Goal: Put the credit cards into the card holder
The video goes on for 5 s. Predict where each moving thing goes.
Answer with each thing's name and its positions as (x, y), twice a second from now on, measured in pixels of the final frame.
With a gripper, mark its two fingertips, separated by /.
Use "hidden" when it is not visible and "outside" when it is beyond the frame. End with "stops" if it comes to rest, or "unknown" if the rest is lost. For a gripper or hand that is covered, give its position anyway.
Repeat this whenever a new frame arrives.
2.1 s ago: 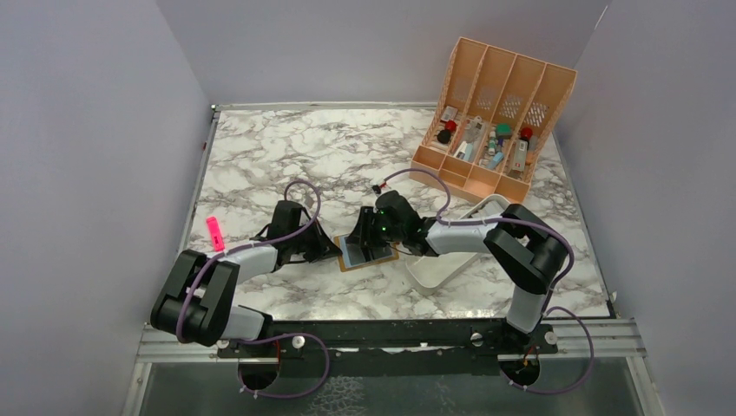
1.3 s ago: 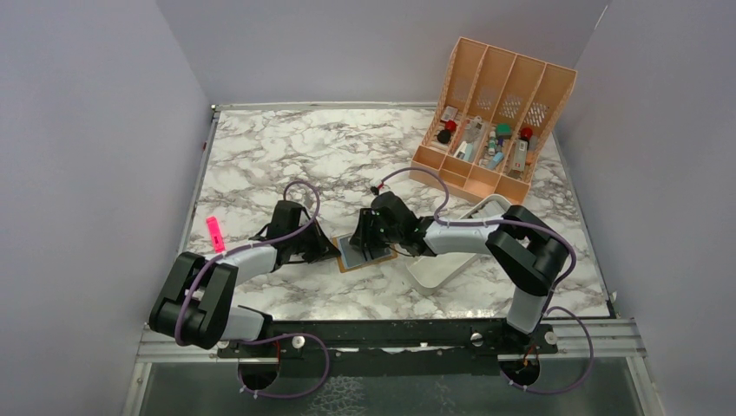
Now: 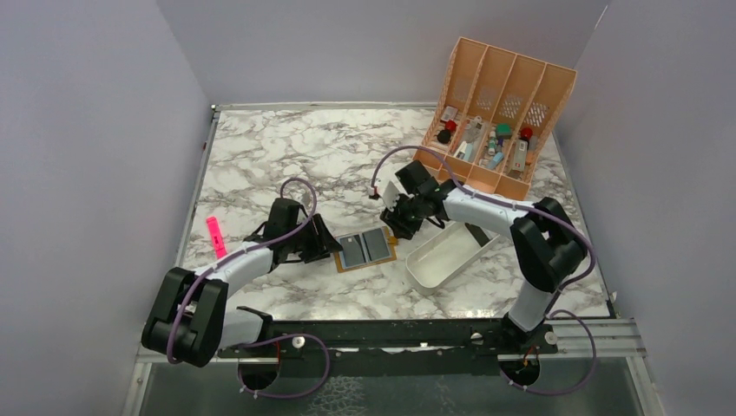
robot's left gripper: (331, 253)/(342, 247) (332, 251)/(344, 245) (337, 244)/(347, 236) (344, 233)/(353, 225) (363, 241)/(369, 236) (364, 237)/(368, 235) (365, 244)/(370, 241) (360, 241)/(364, 239) (354, 242)/(362, 238) (356, 249)/(360, 247) (358, 248)/(362, 246)
robot's right gripper: (396, 236)/(401, 225) (391, 244)/(394, 233) (384, 245)/(384, 243) (373, 248)/(373, 247) (373, 249)/(374, 246) (374, 247)/(376, 243) (377, 249)/(379, 244) (380, 235)/(385, 233) (385, 245)/(390, 245) (382, 246)/(385, 245) (379, 249)/(382, 249)

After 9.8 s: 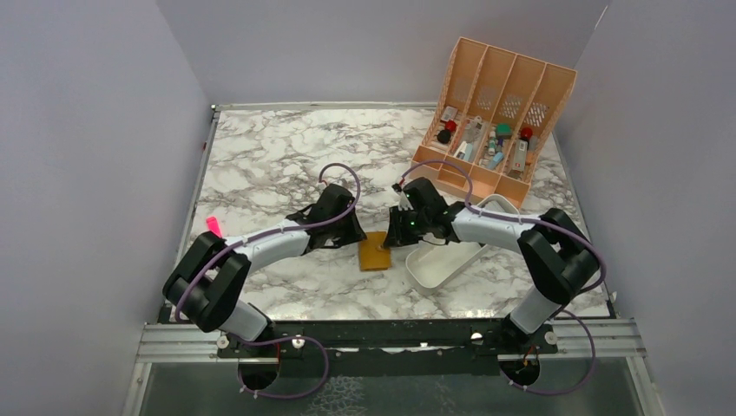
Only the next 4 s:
robot's left gripper: (362, 237)/(365, 236) (366, 239)/(369, 238) (367, 238)/(369, 237) (367, 238)/(370, 237) (367, 236)/(370, 236) (357, 236)/(361, 234) (338, 227)/(344, 224) (318, 195)/(346, 189) (314, 208)/(341, 206)
robot's right gripper: (384, 245)/(388, 245) (384, 246)/(386, 245) (382, 244)/(385, 244) (378, 248)/(380, 247) (369, 248)/(371, 247) (368, 246)/(370, 245) (366, 242)/(371, 241) (380, 215)/(408, 207) (409, 223)/(437, 218)

